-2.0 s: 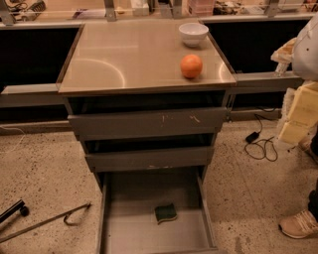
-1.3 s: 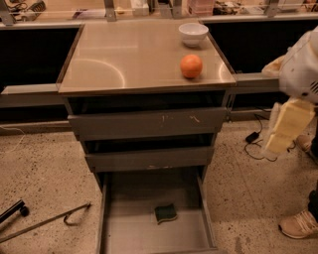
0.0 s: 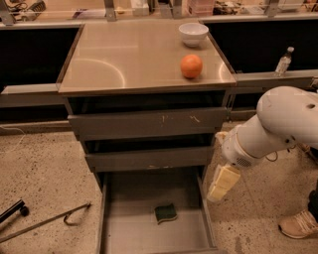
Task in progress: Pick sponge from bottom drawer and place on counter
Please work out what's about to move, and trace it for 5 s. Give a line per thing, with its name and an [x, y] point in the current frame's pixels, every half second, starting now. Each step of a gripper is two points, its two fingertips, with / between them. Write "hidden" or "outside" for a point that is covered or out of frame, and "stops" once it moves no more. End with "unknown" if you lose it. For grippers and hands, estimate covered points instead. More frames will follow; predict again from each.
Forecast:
robot gripper: [211, 199]/[215, 135] [194, 213]/[202, 158] [186, 222]/[196, 173] [181, 225]/[191, 180] [173, 225]/[185, 183] [166, 225]/[179, 186] [161, 236]/[173, 200] [161, 239]/[174, 203] [160, 235]/[172, 200] [158, 230]/[170, 197] [156, 230]/[167, 198]

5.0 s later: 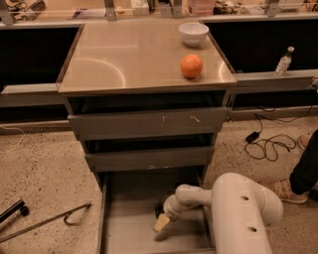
green and yellow sponge: [165, 214] [165, 214] [165, 214] [165, 214] [165, 216] [163, 214] [160, 209] [163, 198] [165, 188] [162, 193] [160, 191]
robot gripper: [156, 230]/[167, 198] [154, 232]/[165, 200] [154, 234]/[164, 202] [155, 234]/[166, 202] [157, 228]/[163, 208] [156, 224]/[161, 208] [154, 216]/[160, 202] [158, 205]/[163, 191] [161, 195]/[165, 180] [160, 200]/[162, 184] [159, 199]/[160, 183]

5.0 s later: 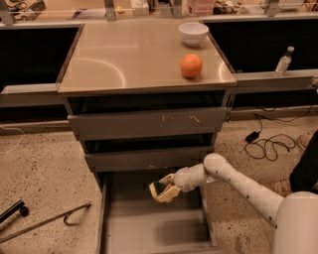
green and yellow sponge: [160, 191] [153, 185] [147, 180] [142, 167] [131, 137] [130, 99] [130, 87] [130, 77] [129, 67] [143, 49] [150, 47]
robot gripper: [159, 199]/[160, 183] [153, 195]/[150, 174] [148, 191]/[143, 169] [144, 179]/[137, 156] [134, 149]/[125, 125] [134, 114]/[124, 86] [134, 102]/[124, 74] [136, 91]/[125, 63] [136, 80]/[124, 55] [147, 62]/[139, 37] [151, 59]/[147, 36]

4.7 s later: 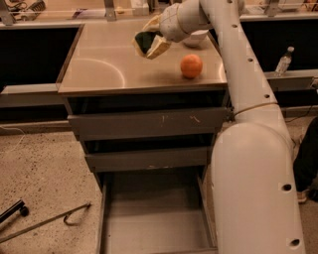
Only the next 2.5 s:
green and yellow sponge: [148, 44] [152, 49] [158, 62] [157, 63] [156, 64] [154, 64]
robot gripper: [150, 57]/[143, 32] [151, 60]/[148, 37] [154, 73]/[154, 52] [153, 74]/[153, 52] [153, 76]/[155, 47] [153, 79]/[160, 38]

